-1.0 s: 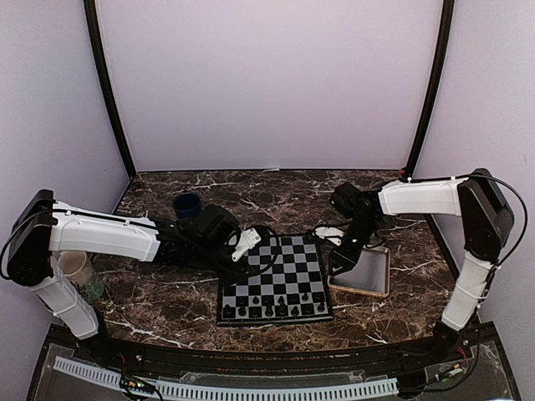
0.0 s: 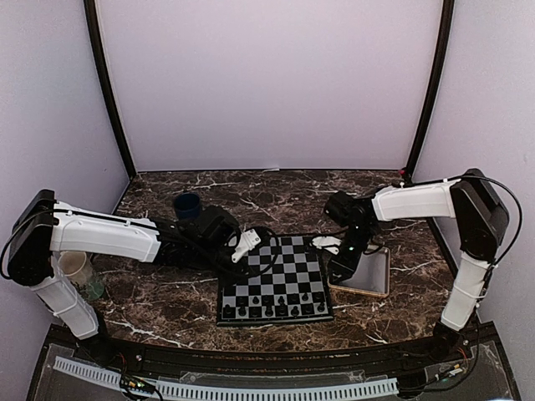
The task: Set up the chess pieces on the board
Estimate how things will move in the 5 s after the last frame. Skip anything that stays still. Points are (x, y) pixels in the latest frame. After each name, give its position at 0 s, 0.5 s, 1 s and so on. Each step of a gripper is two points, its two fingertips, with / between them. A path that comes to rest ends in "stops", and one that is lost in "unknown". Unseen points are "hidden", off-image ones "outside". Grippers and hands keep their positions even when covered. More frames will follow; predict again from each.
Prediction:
black chess pawn: (334, 281) (335, 281) (340, 281) (340, 259) hidden hidden hidden (310, 261) stops
robot's left gripper: (246, 265)/(252, 275) (246, 265)/(252, 275) (246, 265)/(253, 275) (245, 264)/(252, 274) (224, 233)/(233, 244) (219, 224)/(228, 235) (219, 225)/(228, 236) (221, 224)/(230, 235) (262, 234)/(269, 243) (295, 244)/(303, 253) (307, 253)/(313, 261)
robot's right gripper: (332, 283)/(336, 274) (335, 287)/(337, 280) (335, 283)/(336, 280) (341, 260)/(341, 258) (321, 256)/(320, 254) (317, 260)/(315, 257) (315, 260)/(311, 253) (314, 240)/(312, 228) (353, 230)/(357, 219) (351, 228)/(368, 209) (349, 237)/(361, 220)

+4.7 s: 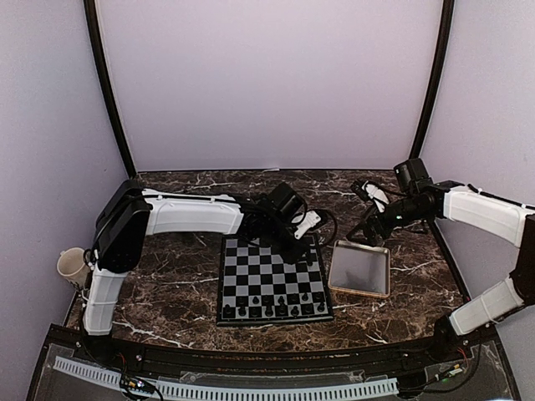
black chess pawn: (310, 261) (310, 261) (310, 261) hidden hidden hidden hidden (229, 301) stops
robot's left gripper: (302, 250)/(309, 259) (308, 257)/(313, 262) (310, 259)/(311, 261) (264, 263)/(266, 265) (233, 286)/(235, 289) (233, 294)/(234, 296) (231, 298)/(232, 300) (229, 295)/(232, 302) (223, 261)/(229, 271) (203, 168)/(237, 185) (176, 169)/(211, 179)
robot's right gripper: (348, 237)/(362, 219) (350, 238)/(360, 222) (350, 240)/(360, 225) (350, 243)/(362, 223) (351, 245)/(364, 224) (351, 247)/(363, 227) (350, 249)/(362, 229) (350, 249)/(362, 230) (357, 209)/(374, 189) (389, 153)/(416, 149) (398, 153)/(425, 153)

